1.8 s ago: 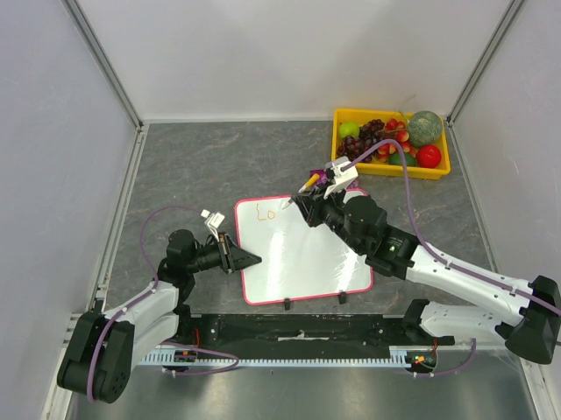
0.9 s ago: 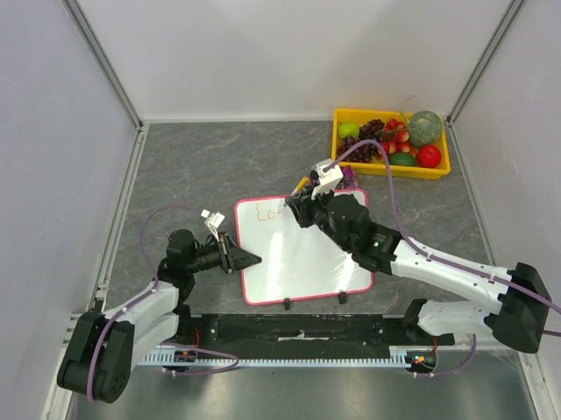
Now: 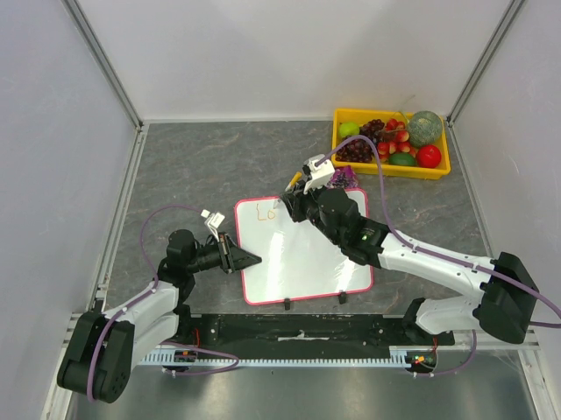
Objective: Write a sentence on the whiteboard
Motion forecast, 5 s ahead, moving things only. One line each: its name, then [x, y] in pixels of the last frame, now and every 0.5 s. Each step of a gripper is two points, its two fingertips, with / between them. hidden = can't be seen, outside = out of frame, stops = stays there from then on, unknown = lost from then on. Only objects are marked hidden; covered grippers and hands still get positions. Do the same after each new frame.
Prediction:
white marker with orange cap: [288, 190] [290, 193] [292, 195] [293, 196] [295, 189] [294, 187] [299, 191] [298, 192] [299, 191] [301, 187] [301, 183]
robot's right gripper: [283, 193]/[285, 192] [285, 196]/[287, 195] [288, 200]/[290, 199] [288, 199]/[290, 199] [291, 193]/[293, 192] [289, 191]/[291, 190] [293, 192]/[296, 191] [292, 196]/[294, 195] [294, 194]/[296, 194] [298, 192]/[300, 191] [296, 189]/[298, 189]

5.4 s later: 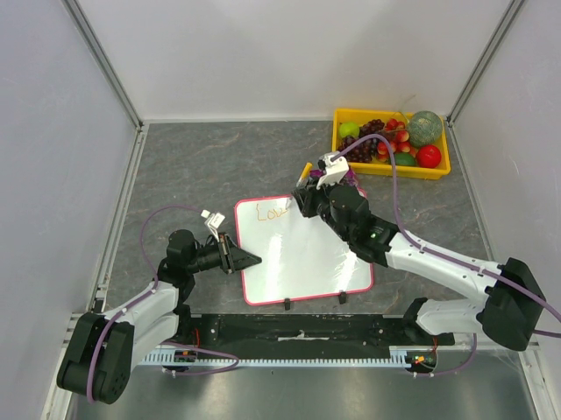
white marker with orange cap: [299, 182] [297, 183] [297, 186] [300, 188] [304, 188] [329, 187] [330, 198] [326, 200] [326, 200] [330, 198] [322, 200]
robot's left gripper: [258, 258]/[260, 259] [258, 258]/[260, 259] [258, 258]/[260, 259] [258, 258]/[260, 259] [258, 258]/[260, 259] [258, 258]/[260, 259] [259, 258]/[260, 259] [259, 258]/[260, 259] [256, 256]/[259, 258] [237, 237]/[252, 240] [229, 200]/[247, 207]
robot's right gripper: [294, 188]/[296, 188] [292, 189]/[294, 189] [292, 192]/[294, 192] [295, 196]/[297, 195] [299, 193]/[301, 193] [322, 188]/[324, 188] [324, 200]/[326, 199] [320, 203]/[322, 202] [321, 203]/[323, 202] [323, 201]/[325, 200] [317, 204]/[319, 203]

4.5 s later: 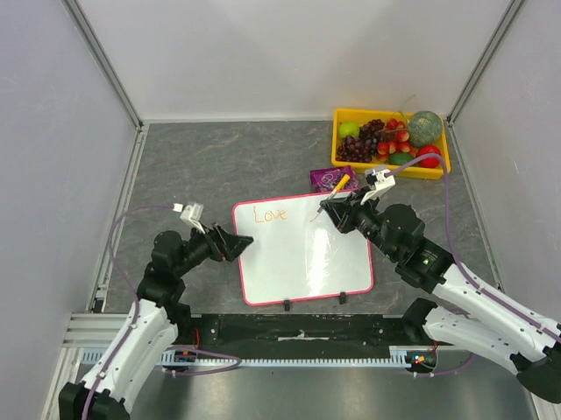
white marker with orange cap: [330, 198] [322, 201] [315, 203] [310, 199] [308, 206] [310, 220] [310, 223] [310, 226] [316, 223] [324, 218] [327, 216]
robot's left gripper: [235, 234]/[251, 237] [233, 200]/[250, 207] [297, 221]/[305, 236] [307, 228]/[307, 228] [291, 234]/[291, 234] [292, 250]/[292, 250] [292, 250]/[292, 250] [292, 251]/[292, 252] [267, 224]/[284, 237] [215, 231]/[238, 225] [230, 237]/[248, 233]
robot's right gripper: [323, 201]/[325, 200] [317, 204]/[319, 203] [308, 207]/[310, 206] [306, 208]/[308, 207] [302, 221]/[310, 201] [298, 231]/[297, 222] [297, 234]/[297, 229] [297, 233]/[297, 231] [305, 227]/[306, 226] [318, 217]/[320, 216] [320, 216]/[322, 215]

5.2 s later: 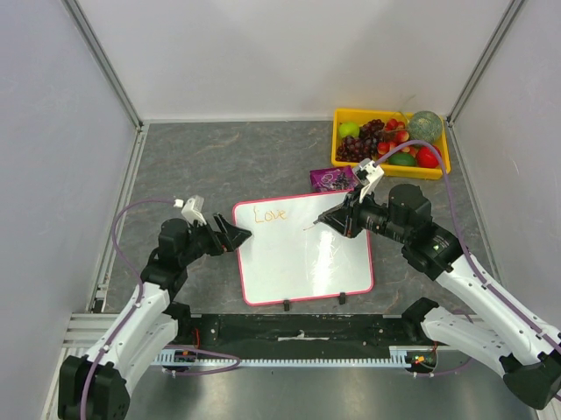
white marker with orange cap: [327, 216] [322, 213] [320, 210] [319, 209] [318, 205] [316, 198] [319, 195] [324, 200] [325, 200] [326, 203] [327, 205]
robot's left gripper: [232, 236]/[249, 232] [242, 237]/[256, 236] [254, 244]/[260, 245] [260, 248]/[260, 248] stops
robot's right gripper: [320, 216]/[322, 214] [314, 212]/[316, 211] [311, 209]/[313, 208] [311, 208]/[313, 207] [307, 207]/[310, 205] [304, 199]/[306, 197] [310, 194]/[312, 193] [314, 202]/[317, 200] [316, 201]/[318, 199] [316, 203]/[319, 202] [317, 207]/[320, 205]

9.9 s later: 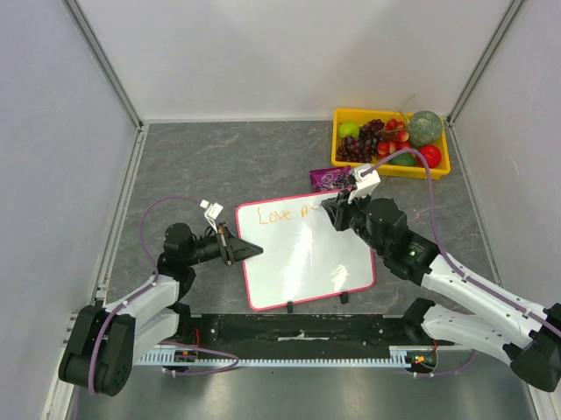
white marker with orange cap: [333, 202] [333, 205] [337, 199] [339, 197] [338, 199] [339, 202] [341, 198] [343, 198] [344, 202] [346, 195] [346, 192]
robot's right gripper: [324, 201]/[327, 200] [324, 206]/[327, 204] [329, 198]/[331, 197] [333, 197]/[336, 196] [330, 199]/[332, 198] [331, 205]/[334, 204] [333, 197]/[336, 196] [334, 200]/[337, 200] [335, 204]/[338, 203] [338, 193]/[341, 192] [337, 191]/[340, 191]

